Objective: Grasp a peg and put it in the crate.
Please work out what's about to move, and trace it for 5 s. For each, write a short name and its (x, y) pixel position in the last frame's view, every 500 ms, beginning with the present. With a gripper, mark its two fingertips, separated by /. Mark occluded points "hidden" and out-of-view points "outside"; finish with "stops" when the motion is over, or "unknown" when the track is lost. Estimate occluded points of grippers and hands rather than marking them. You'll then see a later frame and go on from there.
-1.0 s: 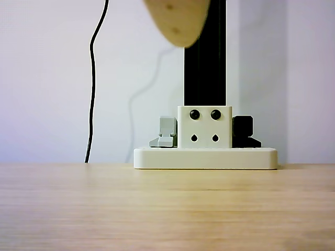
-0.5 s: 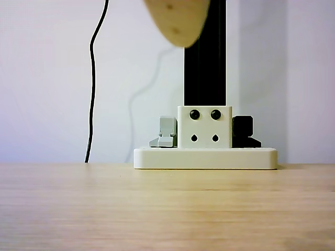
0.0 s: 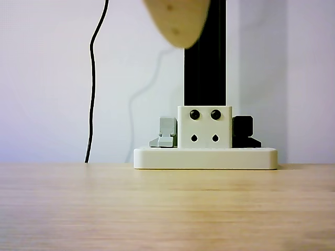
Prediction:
blue clothes peg: hidden hidden hidden hidden (253, 204) (265, 202) (199, 199) (179, 200) (185, 200) (188, 166) (188, 37)
white robot gripper: (181, 46)/(185, 47) (197, 179)/(213, 190) (192, 64)/(226, 70) outside outside (145, 112)/(211, 128) (131, 162)/(211, 184) (131, 186)/(209, 208) (166, 196)/(210, 211) (179, 166)/(211, 178) outside

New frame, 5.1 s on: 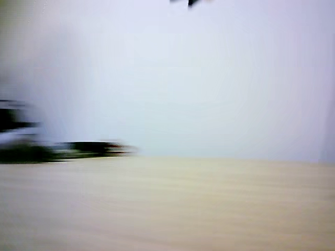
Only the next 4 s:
blue clothes peg: (188, 1) (191, 1) (194, 29) (195, 66) (193, 91) (225, 109) (280, 124) hidden hidden
white robot gripper: outside outside (177, 53)/(213, 56) (178, 72)/(211, 74) (176, 90)/(209, 92) (182, 74)/(209, 76) (195, 40)/(209, 44) outside outside

